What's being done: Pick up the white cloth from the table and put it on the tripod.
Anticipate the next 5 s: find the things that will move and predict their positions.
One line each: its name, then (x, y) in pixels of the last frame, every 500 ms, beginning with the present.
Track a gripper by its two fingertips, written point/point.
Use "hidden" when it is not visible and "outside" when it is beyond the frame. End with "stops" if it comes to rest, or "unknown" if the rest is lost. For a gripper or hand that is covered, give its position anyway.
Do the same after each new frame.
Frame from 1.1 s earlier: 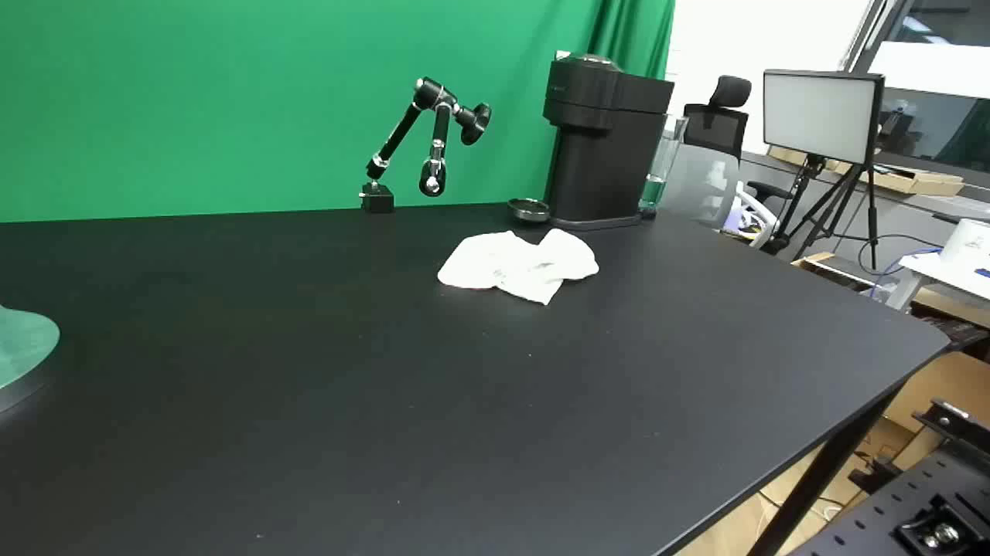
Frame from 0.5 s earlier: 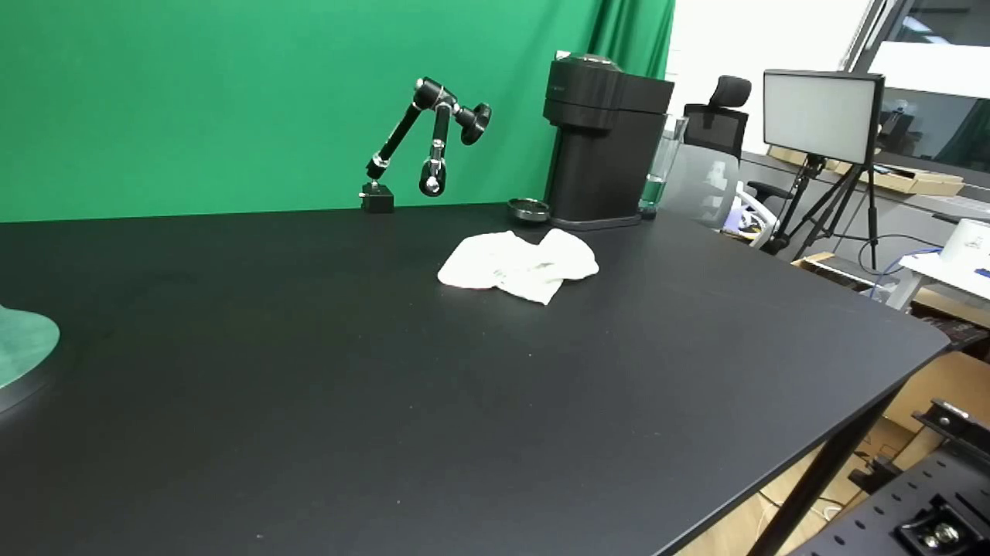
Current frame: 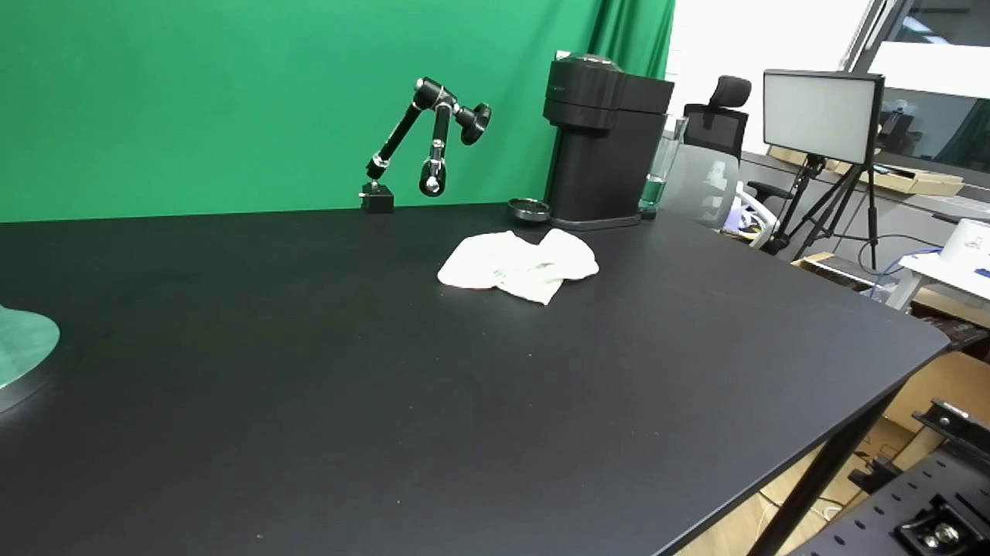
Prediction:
black robot gripper: outside (659, 49)/(721, 62) (613, 87)/(673, 95) (574, 120)/(631, 124) (568, 139)/(625, 141) (543, 199)/(598, 195) (517, 231)/(570, 226) (521, 236)/(573, 231) (524, 241)/(577, 236) (524, 245)/(571, 239) (527, 260)/(563, 254)

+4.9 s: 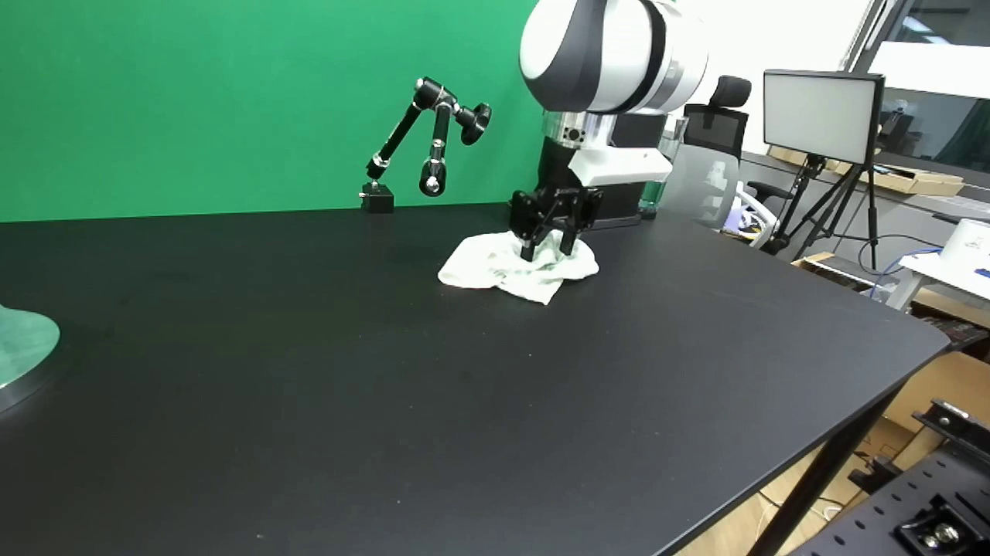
white cloth: (518, 264) (518, 264) (517, 261) (492, 232) (450, 173) (433, 172) (434, 180) (439, 191) (444, 202) stops
black robot gripper: (526, 259)/(565, 253) (533, 260)/(550, 257) (529, 242)/(537, 238) (473, 167)/(479, 163) (427, 82)/(433, 79) (386, 99)/(393, 94) (381, 131)/(389, 126) (386, 167)/(394, 162) (391, 204)/(399, 198) (374, 215)/(398, 201) (327, 231)/(381, 209)

